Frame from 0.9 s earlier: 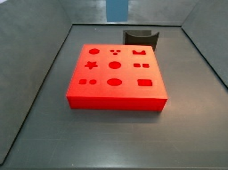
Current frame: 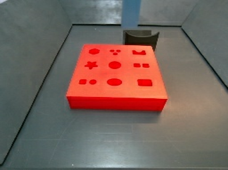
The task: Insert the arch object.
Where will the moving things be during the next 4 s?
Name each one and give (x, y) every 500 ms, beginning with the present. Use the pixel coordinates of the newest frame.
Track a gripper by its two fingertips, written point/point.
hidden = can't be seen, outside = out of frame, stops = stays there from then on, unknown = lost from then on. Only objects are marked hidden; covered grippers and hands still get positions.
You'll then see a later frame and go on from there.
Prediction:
blue arch block: (131, 8) (140, 16) (149, 24) (150, 30) (146, 34) (142, 36) (142, 38) (143, 40) (139, 43)
robot gripper: outside outside (145, 23)/(161, 24) (143, 26)/(159, 27) (138, 30)/(155, 30) (134, 32)/(151, 33) (134, 34)/(151, 35) (135, 36)/(151, 37) (132, 40)/(148, 41)

